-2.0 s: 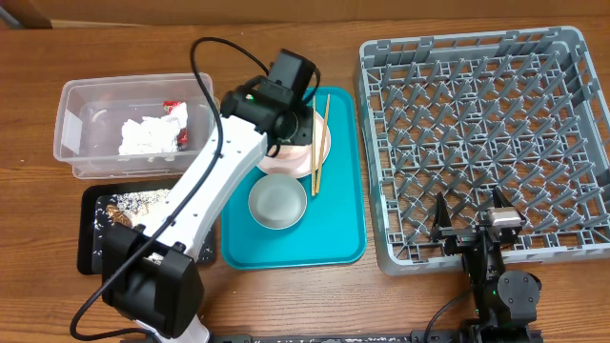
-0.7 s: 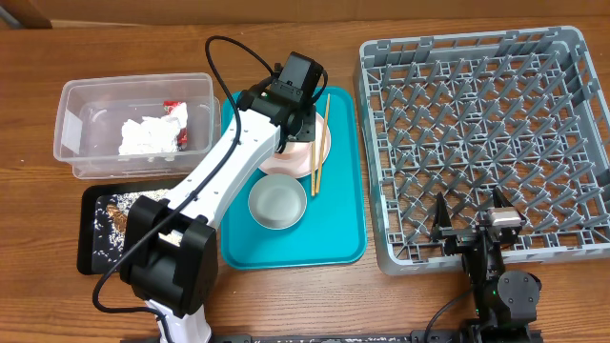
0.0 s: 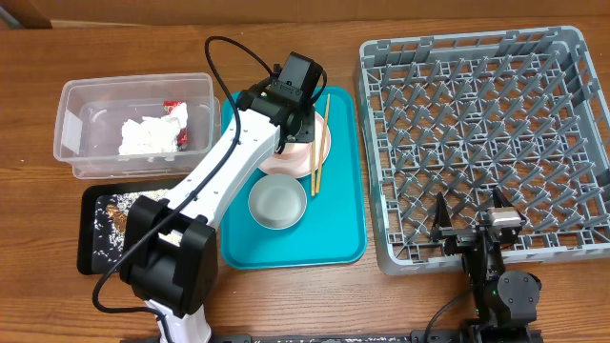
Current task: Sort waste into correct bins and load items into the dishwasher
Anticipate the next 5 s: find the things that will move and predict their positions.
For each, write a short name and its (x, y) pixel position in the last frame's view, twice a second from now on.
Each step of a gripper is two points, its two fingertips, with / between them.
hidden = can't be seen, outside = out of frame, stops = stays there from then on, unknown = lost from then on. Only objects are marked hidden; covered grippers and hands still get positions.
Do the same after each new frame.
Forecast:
robot's left gripper: (280, 127)/(299, 128) (279, 126)/(294, 126) (265, 112)/(276, 110) (260, 109)/(270, 106) (262, 120)/(273, 117) (262, 118)/(273, 115) (262, 117)/(273, 115) (255, 116)/(266, 113) (255, 127)/(266, 124) (262, 130)/(275, 126) (258, 129)/(272, 125)

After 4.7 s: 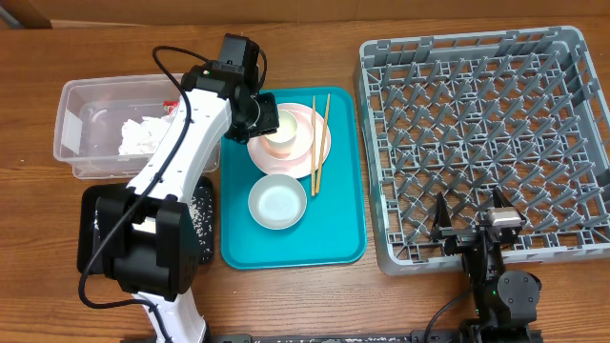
white cup: (281, 130) (281, 130) (283, 129) (287, 126) (298, 110) (304, 104) (309, 102) (315, 104) (325, 108) (342, 115) (353, 118)
robot's left gripper: (260, 130)/(273, 127) (258, 128)/(272, 124) (264, 129)/(269, 127) (268, 129)/(269, 129) (277, 110)/(277, 110) (287, 108)/(287, 108) (289, 106)/(289, 106) (294, 107)/(294, 107) (305, 111)/(305, 111) (326, 118)/(326, 117) (335, 118)/(335, 118)
robot's right gripper: (440, 194)/(492, 190) (440, 194)/(492, 190) (440, 194)/(492, 190) (440, 194)/(492, 190) (445, 190)/(499, 186) (423, 199)/(475, 180) (419, 196)/(465, 174) (398, 162)/(434, 135) (383, 164)/(408, 144) (373, 158)/(388, 139) (373, 158)/(385, 132)

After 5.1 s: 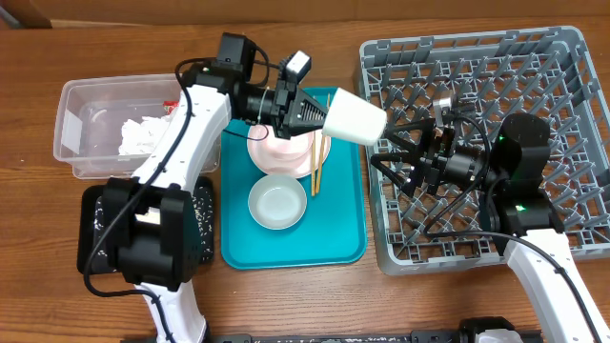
white cup: (355, 118) (369, 129) (369, 128) (370, 128) (373, 127) (381, 123) (409, 116) (434, 114) (432, 126) (429, 130) (427, 132)
robot's left gripper: (339, 120)/(339, 120) (352, 128)/(352, 128) (352, 127)/(352, 127) (355, 129)/(355, 128) (356, 130)/(356, 129) (334, 132)/(346, 124) (317, 126)/(331, 118) stops
robot's right gripper: (373, 158)/(385, 132) (374, 155)/(386, 125) (375, 150)/(385, 126) (376, 146)/(387, 122) (375, 142)/(384, 122) (380, 129)/(394, 119) (409, 115)/(431, 121) (434, 119)/(460, 129) (427, 127)/(452, 137) (426, 129)/(451, 139) (422, 128)/(455, 141)

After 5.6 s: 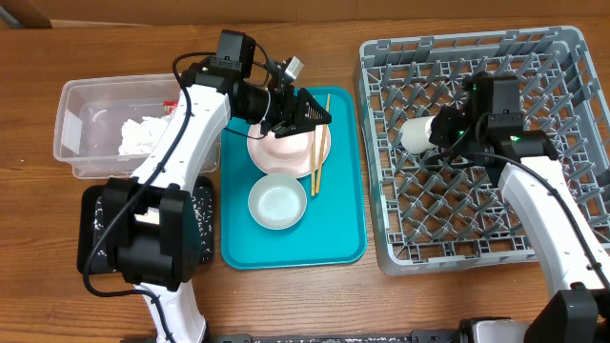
robot's left gripper: (316, 127)/(330, 119) (316, 128)/(330, 120) (316, 128)/(330, 120) (305, 122)/(317, 114) (295, 106)/(305, 100) (284, 93)/(300, 92) (309, 131)/(325, 134) (320, 138)/(320, 138) (274, 129)/(276, 129) (261, 127)/(282, 125) (251, 122)/(270, 119)
robot's right gripper: (432, 123)/(443, 127) (428, 125)/(437, 128) (417, 125)/(427, 129) (404, 112)/(424, 118) (419, 102)/(446, 107) (404, 129)/(444, 141) (413, 163)/(417, 165) (425, 170)/(425, 170) (416, 146)/(434, 152) (413, 133)/(437, 140) (413, 127)/(437, 134)

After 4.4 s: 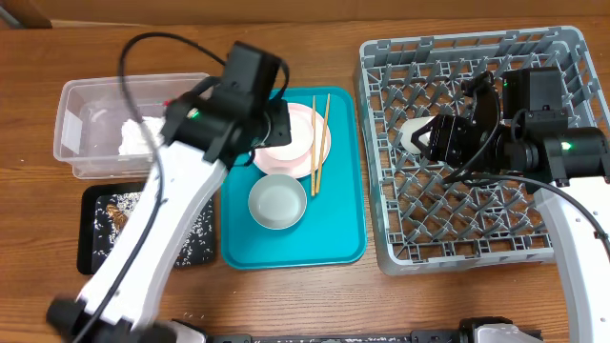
small pink bowl: (286, 133) (286, 133) (287, 133) (288, 132) (296, 125) (319, 136) (332, 141) (334, 136) (337, 134) (340, 132) (348, 131)
robot's left gripper: (260, 127)/(281, 125) (257, 120)/(276, 117) (252, 138)/(267, 134) (266, 143)/(266, 143) (261, 129)/(261, 129) (298, 146)/(298, 146) (305, 146)/(305, 146) (308, 139)/(308, 139) (309, 137)/(310, 137) (316, 135)/(316, 135) (321, 137)/(327, 137)
robot's right gripper: (413, 137)/(437, 145) (413, 129)/(437, 135) (413, 125)/(437, 131) (411, 115)/(440, 122) (405, 105)/(439, 111) (352, 122)/(383, 120) (364, 121)/(383, 120) (361, 134)/(373, 134) (363, 138)/(371, 138) (365, 135)/(370, 136) (374, 130)/(375, 130)

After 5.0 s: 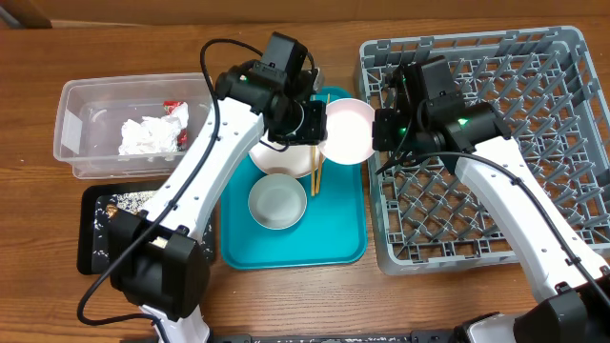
small pink bowl: (348, 131) (341, 122) (356, 102) (379, 82) (477, 40) (530, 46) (536, 53) (535, 52) (513, 60) (498, 83) (489, 102)
robot's left gripper: (321, 137)/(327, 137) (314, 127)/(321, 126) (329, 116)/(335, 113) (347, 116)/(351, 114) (339, 124)/(346, 122) (326, 128)/(337, 127) (324, 128)/(335, 127) stops
robot's right gripper: (374, 130)/(375, 130) (369, 121)/(370, 121) (381, 104)/(381, 104) (403, 95)/(403, 95) (497, 51)/(498, 51) (560, 65)/(561, 65) (554, 67)/(554, 67) (552, 66)/(552, 66) (525, 72)/(525, 72) (496, 86)/(515, 80) (487, 88)/(513, 79)

